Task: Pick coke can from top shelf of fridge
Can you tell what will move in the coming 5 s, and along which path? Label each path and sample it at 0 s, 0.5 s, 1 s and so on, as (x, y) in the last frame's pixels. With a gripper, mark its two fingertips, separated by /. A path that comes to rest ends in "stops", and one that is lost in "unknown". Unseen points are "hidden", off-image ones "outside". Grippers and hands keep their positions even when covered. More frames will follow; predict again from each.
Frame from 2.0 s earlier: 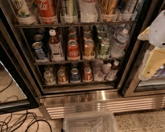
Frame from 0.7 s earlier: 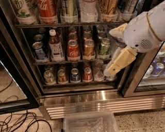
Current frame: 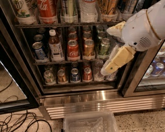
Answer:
robot gripper: (102, 73)/(107, 31) (98, 72)/(106, 32) (85, 76)/(101, 39) (73, 75)/(94, 42) (68, 66)/(92, 35) (65, 66)/(90, 35) (54, 66)/(82, 37) (41, 61)/(75, 33) (28, 57)/(67, 28) (27, 55)/(67, 26) (26, 53)/(67, 24)

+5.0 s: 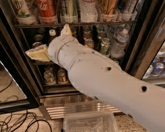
robot gripper: (26, 53)/(67, 24) (21, 47)/(63, 21) (10, 40)/(55, 17) (10, 37)/(52, 16) (16, 28)/(48, 12) (20, 21)/(45, 8) (21, 18)/(45, 5) (23, 16)/(47, 4) (26, 16)/(49, 5) (29, 16)/(51, 6) (31, 13)/(53, 3)

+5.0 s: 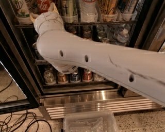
red Coca-Cola can: (47, 9) (47, 9) (46, 8) (44, 7) (44, 6) (44, 6) hidden hidden (37, 2) (46, 4) (54, 7)
robot gripper: (31, 13)/(53, 3) (33, 11)/(54, 1) (33, 8)/(54, 0) (32, 6)/(53, 0) (32, 5)/(53, 0) (31, 4)/(52, 0) (29, 0)/(50, 0) (25, 0)/(47, 0) (21, 0)/(43, 0) (30, 0)/(50, 0) (40, 1)/(57, 0)

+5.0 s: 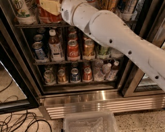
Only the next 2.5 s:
red Coca-Cola can: (54, 7) (49, 9) (38, 13) (29, 18) (25, 26) (22, 31)
robot gripper: (40, 1)/(57, 0) (35, 3)/(52, 0) (23, 7)/(41, 1) (11, 11)/(32, 5) (6, 20)/(28, 13) (3, 26)/(26, 19)

